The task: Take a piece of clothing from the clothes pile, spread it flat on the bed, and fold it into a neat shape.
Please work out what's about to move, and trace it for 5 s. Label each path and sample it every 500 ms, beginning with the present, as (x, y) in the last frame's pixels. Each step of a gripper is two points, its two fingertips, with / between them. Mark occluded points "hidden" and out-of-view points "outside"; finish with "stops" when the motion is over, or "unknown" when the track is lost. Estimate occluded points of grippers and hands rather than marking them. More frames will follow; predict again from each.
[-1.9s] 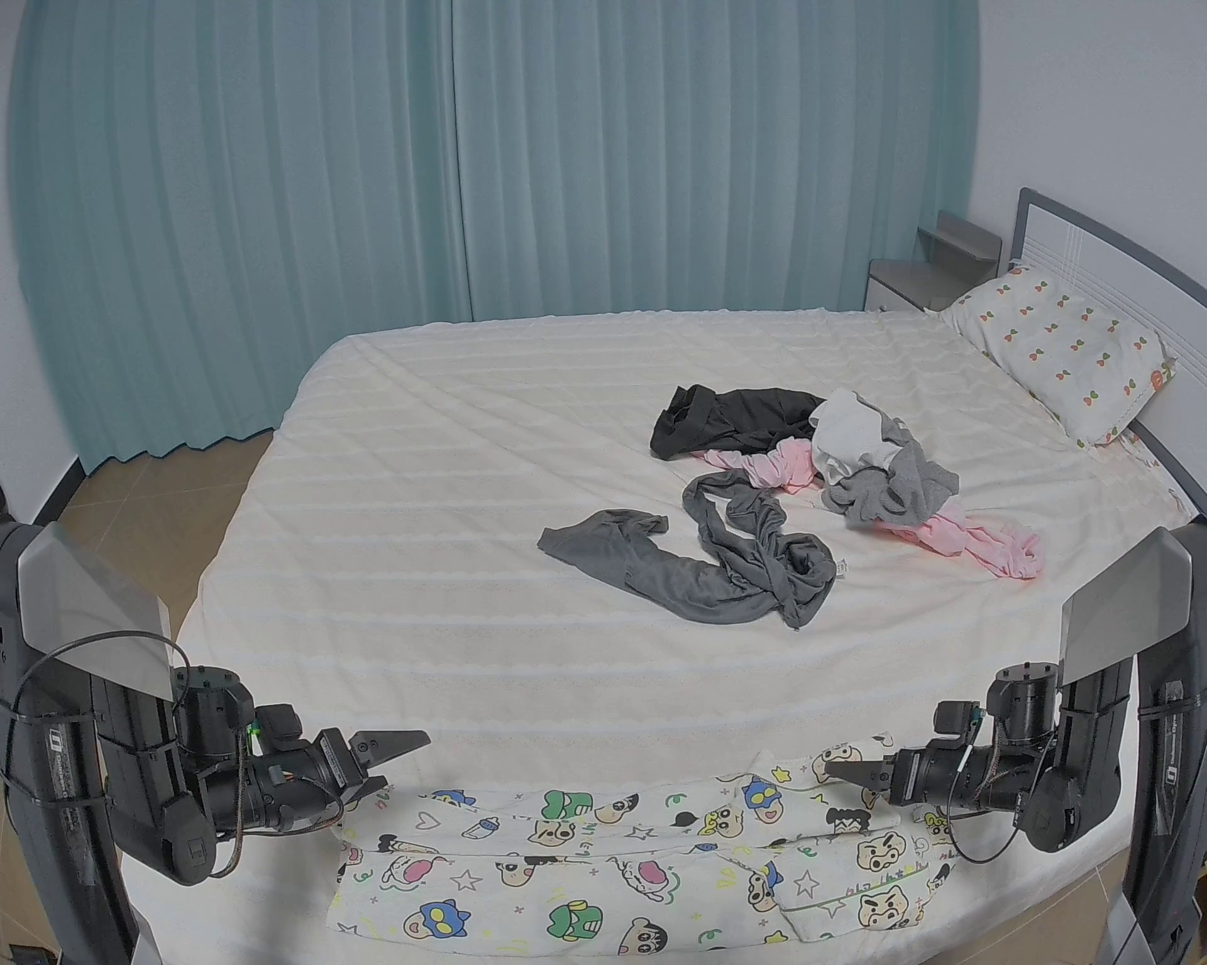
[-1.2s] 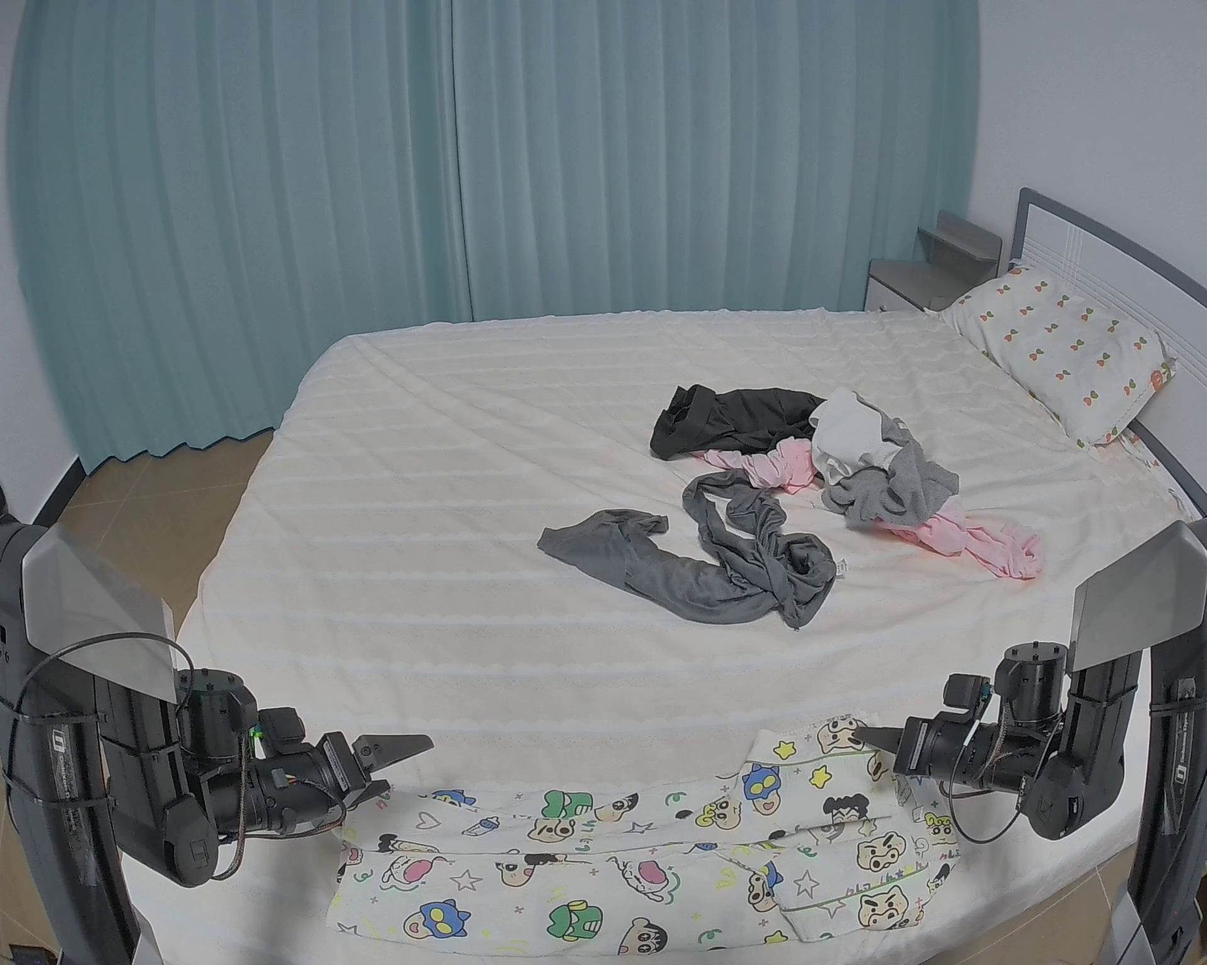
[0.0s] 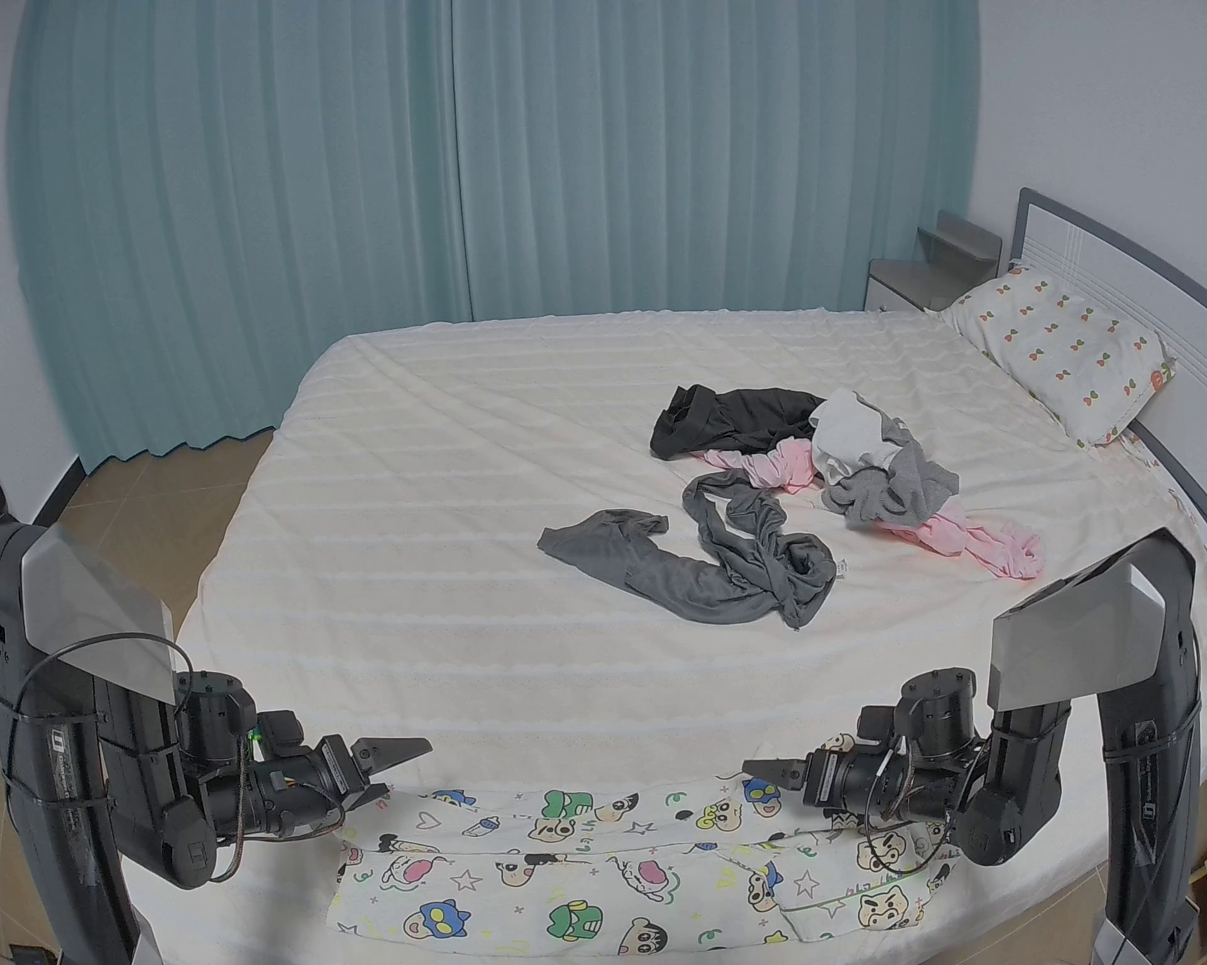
white cartoon-print garment: (660, 859) (660, 859) (660, 859) (660, 859) (660, 859) (660, 859) (660, 859) (639, 846) (637, 845) (646, 854) (650, 855)
robot's left gripper: (384, 787)/(426, 747) (315, 719)/(352, 679) (316, 788)/(368, 758) (313, 794)/(367, 782) (329, 794)/(391, 792) (359, 808)/(374, 808) (358, 791)/(361, 791) (349, 712)/(352, 712) (345, 711)/(348, 712) (323, 798)/(326, 800) (336, 832)/(355, 843)
robot's right gripper: (749, 771)/(809, 778) (780, 747)/(841, 760) (792, 760)/(851, 774) (794, 771)/(853, 784) (794, 772)/(853, 785) (794, 771)/(854, 784) (794, 771)/(854, 784) (797, 758)/(855, 774) (798, 759)/(855, 775) (798, 760)/(855, 776) (814, 751)/(868, 769)

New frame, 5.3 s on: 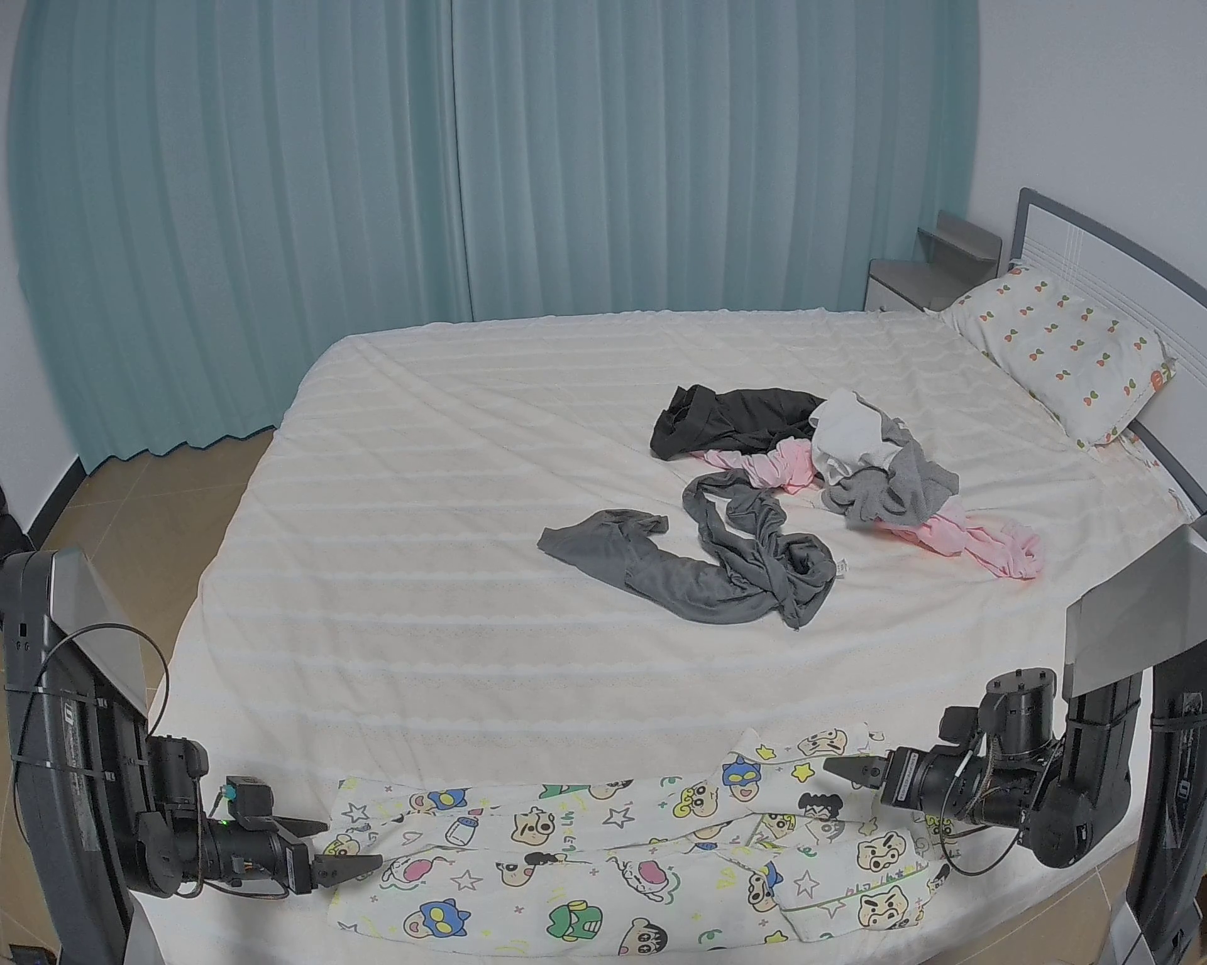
white cartoon-print garment: (653, 856) (653, 856) (655, 856) (662, 855) (666, 855) (666, 856) (666, 856) (666, 856) (666, 855) (663, 827) (661, 817)
robot's left gripper: (325, 830)/(377, 860) (318, 828)/(369, 853) (317, 827)/(368, 852) (318, 827)/(368, 852) (316, 823)/(367, 848) (292, 789)/(330, 784) (286, 754)/(337, 754) (316, 758)/(375, 763) (325, 775)/(385, 775) (330, 766)/(395, 769) (351, 783)/(419, 794)
robot's right gripper: (830, 768)/(888, 781) (821, 766)/(879, 778) (842, 775)/(846, 776) (877, 783)/(880, 783) (867, 785)/(910, 787) (860, 771)/(921, 776) (882, 753)/(933, 784) (847, 782)/(901, 812) stops

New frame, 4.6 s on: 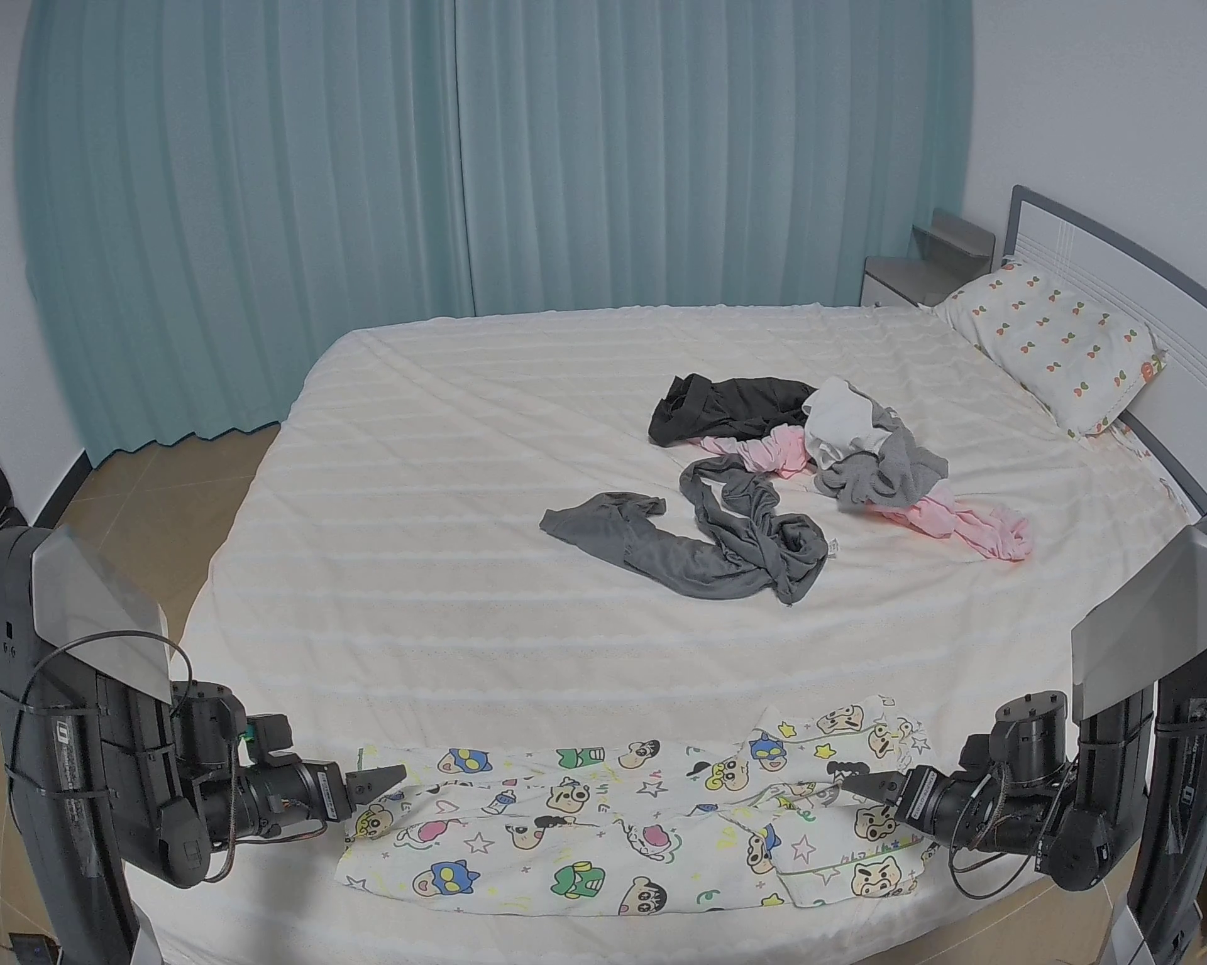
white cartoon-print garment: (662, 820) (661, 816) (660, 814) (660, 814) (658, 814) (652, 814) (627, 813) (575, 807) (503, 795) (473, 787) (515, 791)
robot's left gripper: (337, 767)/(403, 771) (351, 791)/(420, 803) (344, 798)/(418, 815) (350, 809)/(418, 830) (382, 824)/(386, 826) (368, 805)/(372, 806) (334, 788)/(338, 788) (275, 756)/(279, 756) (209, 723)/(212, 722) (198, 672)/(202, 671) (338, 669)/(343, 668)

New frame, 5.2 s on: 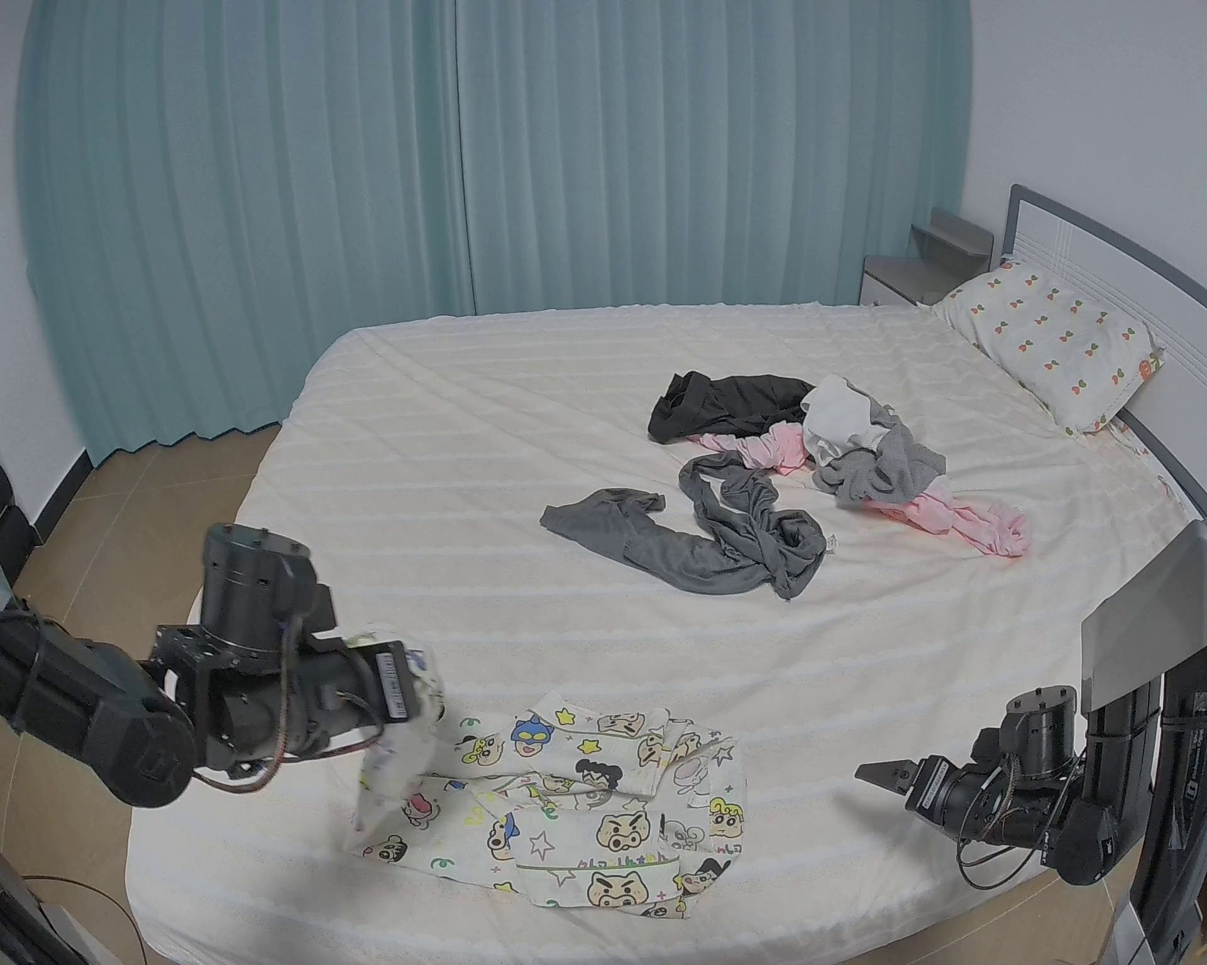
white cartoon-print garment: (543, 794) (563, 797) (584, 800) (600, 803) (600, 790) (602, 771) (600, 771) (626, 767) (692, 773) (705, 775) (705, 776)
robot's left gripper: (424, 675)/(430, 674) (600, 717)/(606, 716) (612, 729)/(699, 719) (541, 710)/(651, 689) (462, 746)/(532, 692) (444, 761)/(501, 702) (441, 766)/(496, 703) (431, 761)/(482, 697) (446, 762)/(488, 703) (448, 789)/(487, 735) (448, 798)/(489, 745)
robot's right gripper: (861, 771)/(912, 806) (860, 772)/(911, 806) (858, 774)/(911, 808) (857, 776)/(909, 809) (846, 783)/(900, 817) (842, 788)/(895, 820) (842, 785)/(895, 818) (828, 770)/(884, 800) (800, 772)/(861, 794) (777, 805)/(839, 819) (815, 829)/(818, 829)

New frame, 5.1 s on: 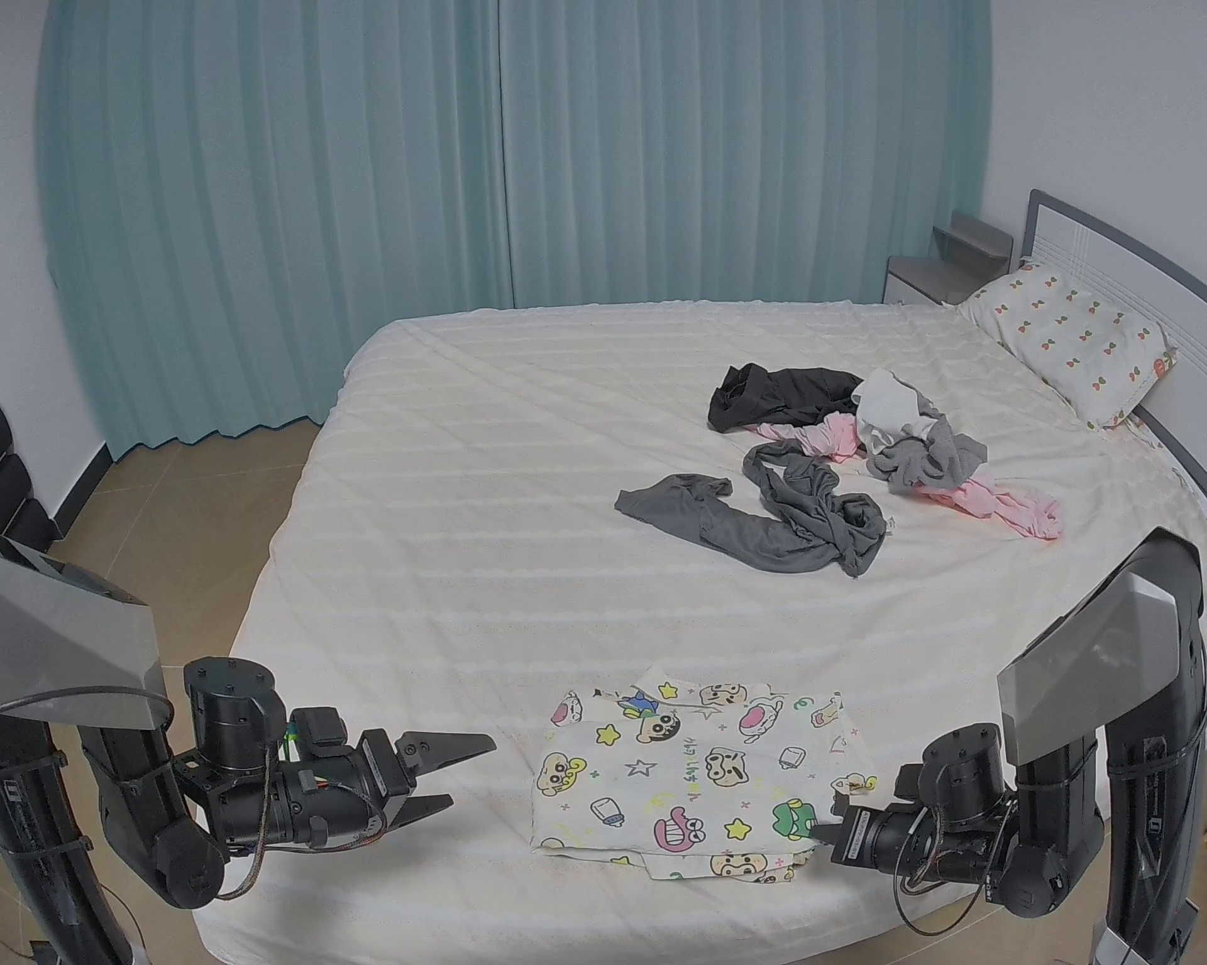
robot's right gripper: (818, 830)/(821, 831) (796, 828)/(857, 842) (795, 802)/(855, 824) (814, 823)/(821, 825) (828, 829)/(831, 829) (843, 836)/(846, 836) (845, 849)/(849, 849) (828, 781)/(897, 788) (804, 644)/(861, 682) (803, 681)/(856, 718) (795, 684)/(849, 720)

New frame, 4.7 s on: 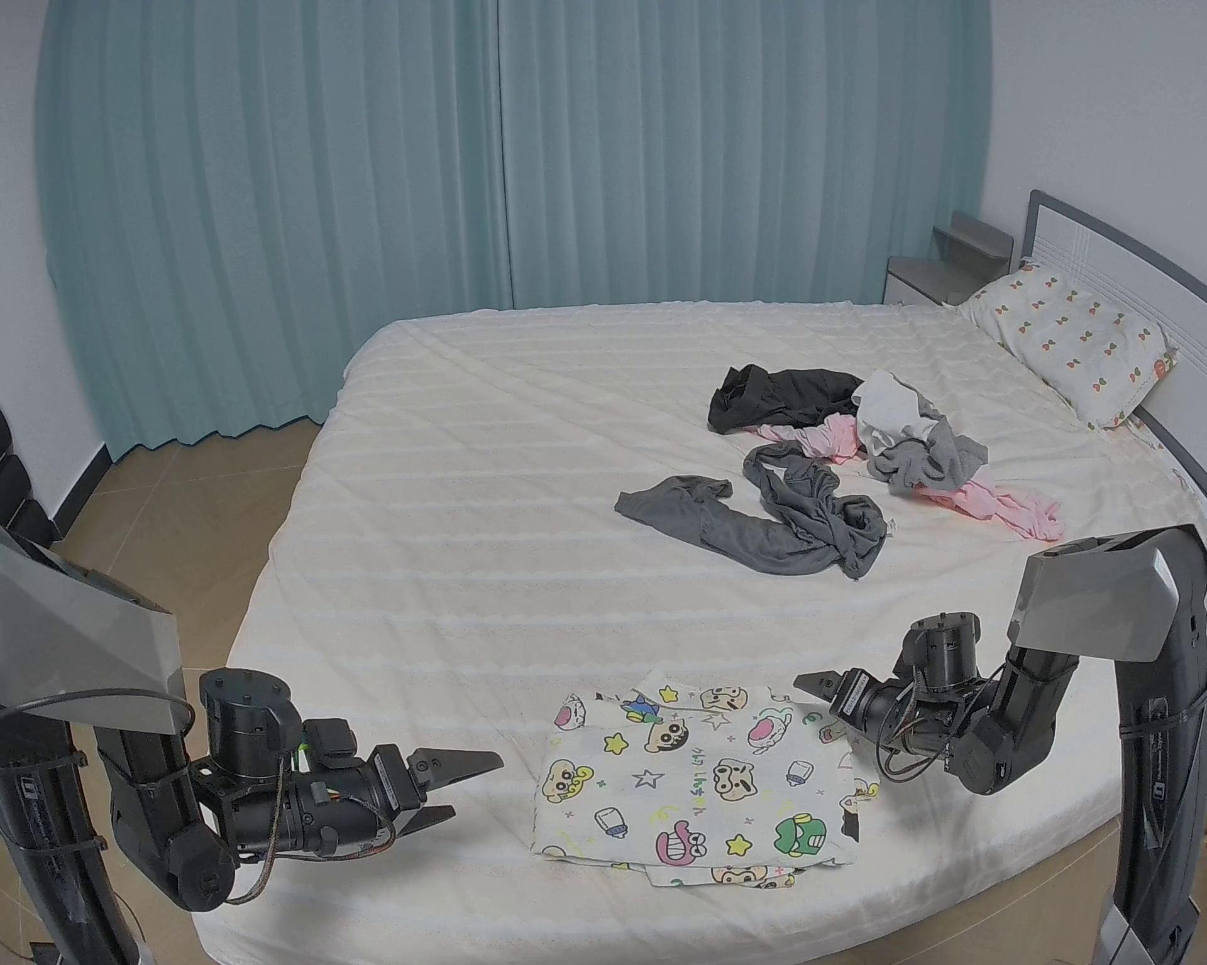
white cartoon-print garment: (702, 780) (705, 798) (705, 801) (709, 797) (713, 797) (709, 799) (709, 799) (709, 799) (717, 805) stops
robot's left gripper: (450, 809)/(495, 762) (451, 809)/(496, 762) (450, 810)/(496, 763) (451, 810)/(496, 763) (451, 810)/(496, 763) (451, 810)/(497, 763) (451, 811)/(497, 765) (451, 811)/(497, 765) (449, 809)/(496, 763) (450, 810)/(497, 763) (473, 784)/(536, 768)
robot's right gripper: (799, 680)/(853, 716) (791, 694)/(847, 726) (815, 710)/(822, 714) (832, 682)/(834, 683) (840, 682)/(843, 683) (813, 698)/(869, 729) (791, 802)/(856, 806) (812, 837)/(835, 835) (846, 859)/(849, 858) (848, 875)/(869, 867) (829, 845)/(896, 824)

